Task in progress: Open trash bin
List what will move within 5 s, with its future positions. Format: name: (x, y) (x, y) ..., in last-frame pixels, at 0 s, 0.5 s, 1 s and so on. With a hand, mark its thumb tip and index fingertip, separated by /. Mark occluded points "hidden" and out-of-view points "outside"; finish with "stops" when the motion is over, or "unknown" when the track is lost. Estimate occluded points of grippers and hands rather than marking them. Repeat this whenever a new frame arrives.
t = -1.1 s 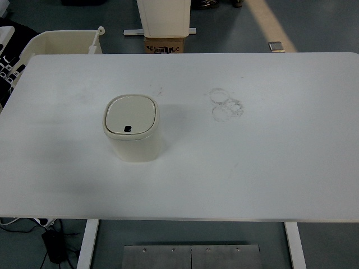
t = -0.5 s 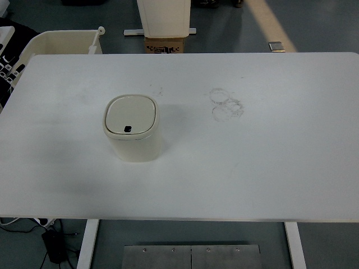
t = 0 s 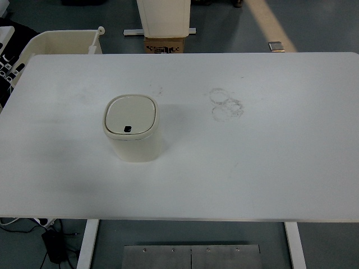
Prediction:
black and white robot hand: (24, 64)/(18, 57) (38, 47)/(34, 38) (73, 28)/(70, 20) (116, 41)/(114, 28) (138, 86)/(140, 61) (132, 118)/(141, 86) (121, 136)/(131, 105) (106, 147)/(115, 117) (105, 149)/(112, 120) (110, 150)/(117, 121) (113, 153)/(120, 124)

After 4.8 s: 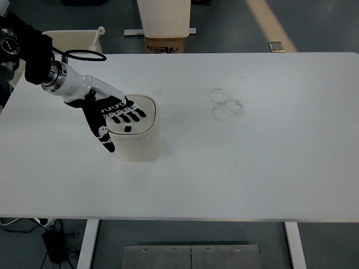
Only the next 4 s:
cream trash bin lid: (131, 115) (131, 115) (131, 115) (130, 110) (129, 92) (128, 83) stops
black and white robot hand: (113, 152)/(119, 123) (113, 154)/(120, 126) (114, 155)/(120, 126) (118, 144)/(123, 115) (126, 102)/(130, 73) (123, 59)/(124, 32) outside outside outside

